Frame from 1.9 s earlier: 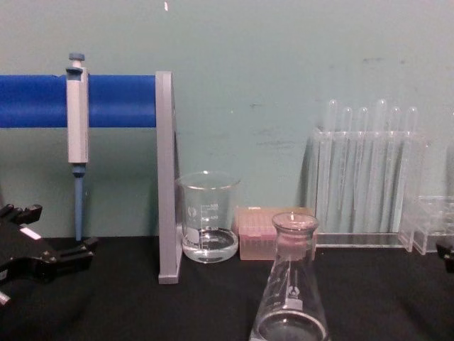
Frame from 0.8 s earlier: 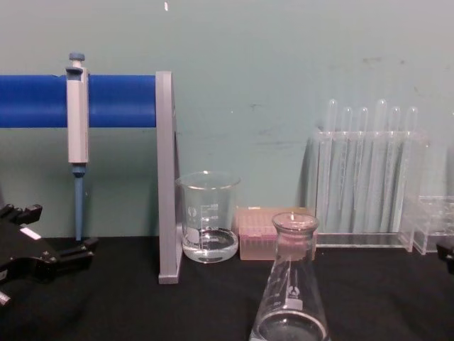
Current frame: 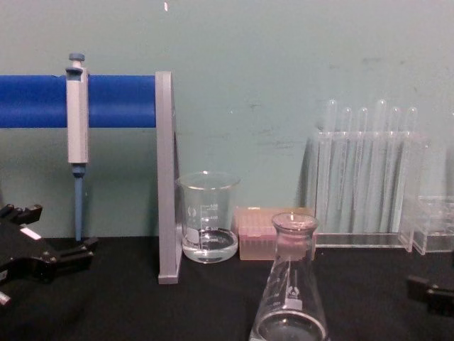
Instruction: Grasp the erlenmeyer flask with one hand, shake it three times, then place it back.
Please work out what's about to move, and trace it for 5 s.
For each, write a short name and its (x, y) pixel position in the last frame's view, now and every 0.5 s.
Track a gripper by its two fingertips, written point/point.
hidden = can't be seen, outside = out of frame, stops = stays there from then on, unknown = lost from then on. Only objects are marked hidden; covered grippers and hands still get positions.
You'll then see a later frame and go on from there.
glass erlenmeyer flask: (291, 296) (291, 296) (291, 296) (291, 296) (291, 296) (291, 296) (291, 296) (291, 296) (293, 291) (296, 285) (306, 252)
robot's right gripper: (412, 284)/outside (358, 286)/(398, 253) (314, 271)/(355, 238) (276, 264)/(318, 231) (261, 260)/(304, 228) (255, 257)/(299, 227) (258, 256)/(302, 227) (260, 254)/(299, 229) (269, 247)/(290, 234) (271, 242)/(291, 230) (280, 207)/(301, 196)

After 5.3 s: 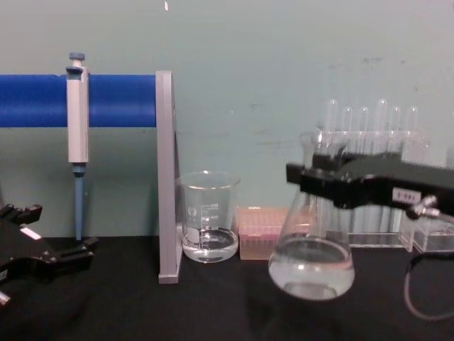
glass erlenmeyer flask: (315, 222) (323, 214) (331, 207) (339, 200) (296, 224) (286, 231) (299, 225) (323, 219) (363, 212) (373, 211) (332, 223)
robot's right gripper: (293, 167)/(314, 157) (318, 137)/(340, 127) (328, 135)/(351, 126) (317, 146)/(340, 137) (269, 162)/(292, 151) (233, 181)/(256, 167) (245, 176)/(267, 163) (312, 161)/(335, 151) (355, 156)/(378, 146) (357, 158)/(381, 148) (307, 167)/(329, 156)

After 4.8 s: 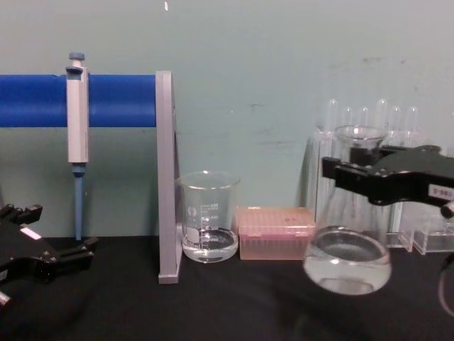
glass erlenmeyer flask: (351, 216) (304, 234) (273, 249) (287, 243) (335, 218) (375, 213) (405, 209) (407, 210) (394, 212) (371, 221) (346, 232)
robot's right gripper: (327, 163)/(350, 152) (278, 175)/(301, 163) (244, 188)/(266, 173) (260, 183)/(282, 169) (312, 164)/(334, 153) (358, 159)/(380, 149) (384, 158)/(408, 148) (402, 159)/(426, 151) (378, 160)/(401, 151) (339, 162)/(362, 152) (318, 170)/(341, 160)

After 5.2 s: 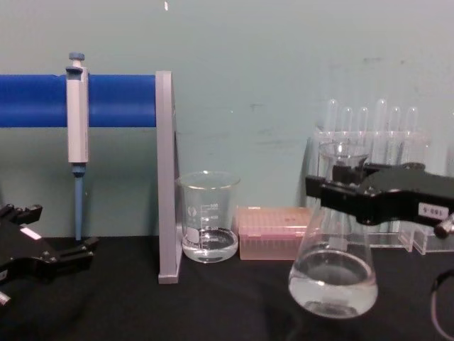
glass erlenmeyer flask: (336, 236) (321, 266) (318, 281) (318, 292) (318, 301) (317, 303) stops
robot's right gripper: (312, 181)/(334, 170) (293, 212)/(313, 199) (289, 234)/(309, 220) (290, 244)/(310, 231) (291, 252)/(311, 239) (290, 255)/(310, 242) (288, 257)/(312, 241) (279, 264)/(322, 235) (285, 267)/(329, 237) (339, 291)/(379, 258) (394, 264)/(438, 236)

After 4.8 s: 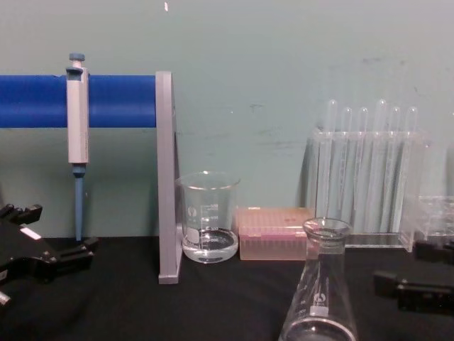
robot's right gripper: (376, 280)/(416, 248) (400, 247)/(447, 223) (383, 222)/(436, 206) (370, 256)/(422, 239) (371, 272)/(423, 254) stops

